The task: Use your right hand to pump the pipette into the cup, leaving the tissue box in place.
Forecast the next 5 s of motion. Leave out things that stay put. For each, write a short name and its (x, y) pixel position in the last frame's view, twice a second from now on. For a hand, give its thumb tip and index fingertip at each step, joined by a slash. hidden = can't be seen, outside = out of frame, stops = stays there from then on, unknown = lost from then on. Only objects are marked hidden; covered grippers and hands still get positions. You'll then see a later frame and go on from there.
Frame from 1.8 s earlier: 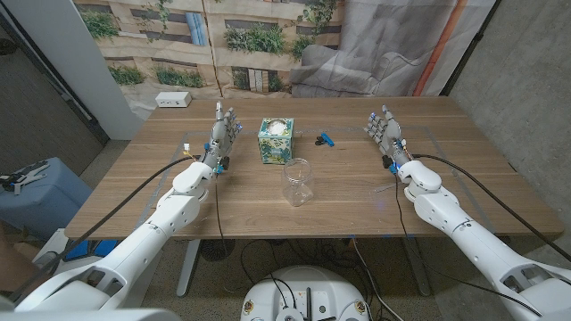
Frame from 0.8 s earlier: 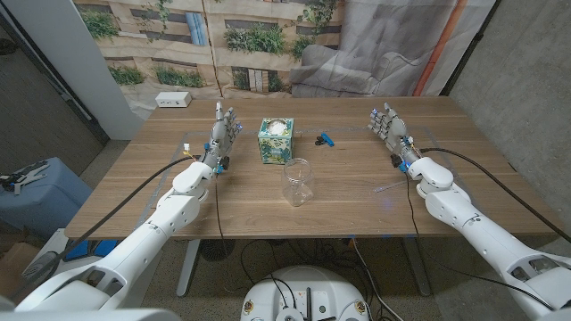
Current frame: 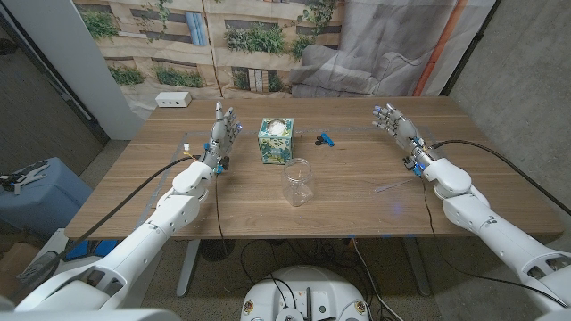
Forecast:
right robot hand: (388, 104)/(376, 108) (386, 111)/(380, 109) (386, 122)/(380, 114) (385, 136)/(380, 121) (383, 155)/(378, 133) (383, 169)/(376, 143) (386, 177)/(375, 151) (388, 180)/(375, 154) (391, 183)/(376, 157) (392, 184)/(375, 161) (391, 185)/(375, 163)

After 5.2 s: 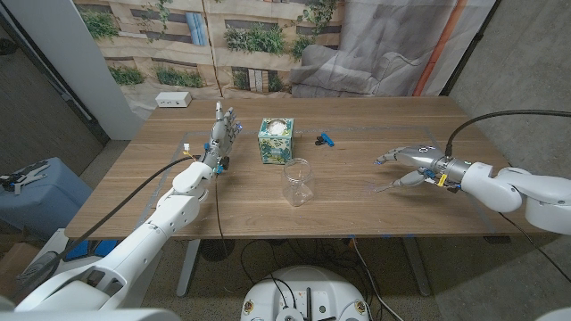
right robot hand: (391, 185)/(375, 163) (390, 187)/(374, 166) (389, 190)/(373, 171) (387, 194)/(372, 176) (387, 195)/(372, 179) (386, 195)/(373, 181) (385, 194)/(373, 183) (385, 193)/(374, 184) stops

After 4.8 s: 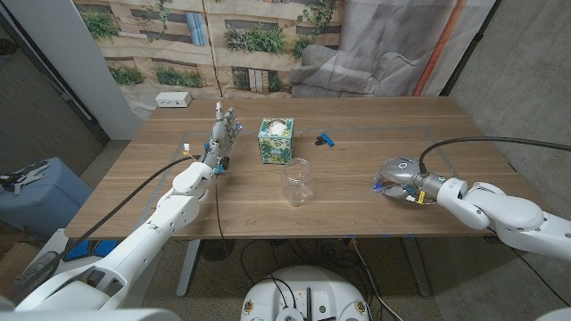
clear plastic pipette: (392, 185) (393, 186) (393, 186) (393, 186) (394, 185) (397, 182) (398, 177) (398, 174) (395, 171) (391, 168) (387, 165)
right robot hand: (382, 191)/(376, 187) (381, 191)/(377, 188) (380, 191)/(377, 189) (381, 190)/(377, 189) (381, 189)/(378, 187) (383, 183)/(381, 181) (385, 175)/(382, 172) (386, 169)/(383, 166) (387, 163)/(384, 160) (388, 158)/(385, 154) (389, 152)/(385, 148)

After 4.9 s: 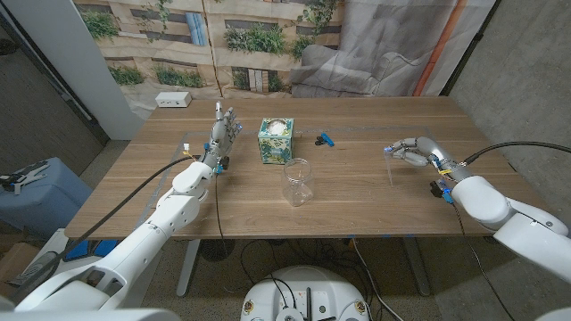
clear plastic pipette: (388, 166) (383, 161) (378, 156) (371, 152) (365, 147) (358, 141) (351, 136) (342, 132) (331, 134) (319, 137) (310, 140)
right robot hand: (389, 153)/(385, 149) (388, 148)/(385, 143) (387, 142)/(385, 137) (382, 138)/(382, 133) (376, 133)/(377, 128) (370, 127)/(371, 122) (362, 120)/(364, 115) (353, 116)/(354, 111) (340, 118)/(342, 112) (328, 119)/(329, 114) (317, 122)/(318, 117)

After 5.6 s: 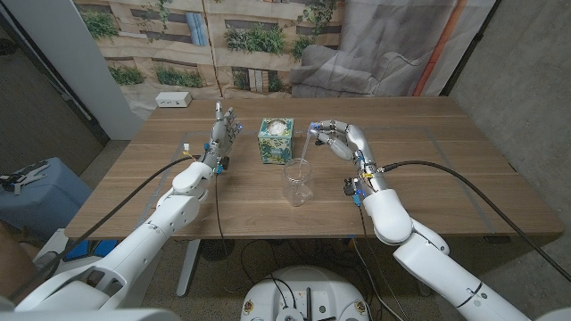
clear plastic pipette: (305, 149) (303, 157) (303, 163) (303, 166) (302, 170) (302, 172) (302, 173) stops
right robot hand: (311, 132)/(312, 127) (310, 138)/(310, 134) (309, 145)/(309, 141) (308, 149)/(307, 145) (307, 153)/(305, 148) (307, 156)/(305, 150) (307, 157)/(305, 152) stops

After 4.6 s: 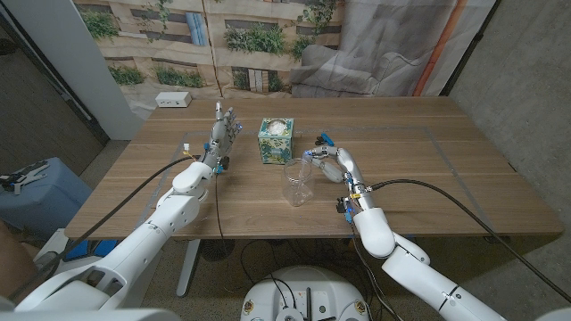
clear plastic pipette: (302, 176) (301, 177) (301, 177) (301, 176) (301, 176) (301, 176) (300, 175) (300, 175) (300, 172) (301, 166) (303, 158)
right robot hand: (307, 159)/(305, 154) (306, 160)/(304, 155) (306, 160)/(304, 155) (307, 159)/(306, 154) (308, 159)/(306, 154) (307, 159)/(306, 154) (307, 158)/(306, 154) (307, 158)/(306, 154) (307, 155)/(307, 150) (308, 150)/(309, 144) (311, 141)/(312, 136)

